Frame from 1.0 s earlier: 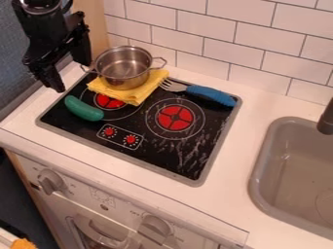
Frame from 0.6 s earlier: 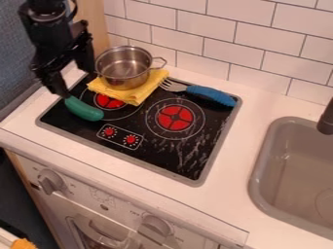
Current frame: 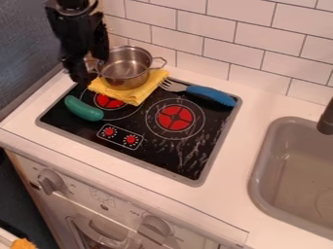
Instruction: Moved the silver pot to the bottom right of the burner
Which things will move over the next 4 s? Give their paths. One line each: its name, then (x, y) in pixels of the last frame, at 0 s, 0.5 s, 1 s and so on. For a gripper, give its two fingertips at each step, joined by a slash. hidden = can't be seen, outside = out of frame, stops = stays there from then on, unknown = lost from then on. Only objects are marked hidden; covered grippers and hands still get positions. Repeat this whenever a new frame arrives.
silver pot: (124, 67) (124, 67) (121, 68) (115, 69) (114, 67) (142, 81) (177, 109) (192, 133) (191, 134)
black robot gripper: (83, 84)/(104, 60) (95, 92)/(110, 70) (101, 93)/(110, 79) (102, 90)/(108, 78) (103, 87)/(108, 74) (125, 105)/(131, 91) (155, 137)/(163, 122) (171, 161)/(179, 146) (170, 162)/(179, 147)

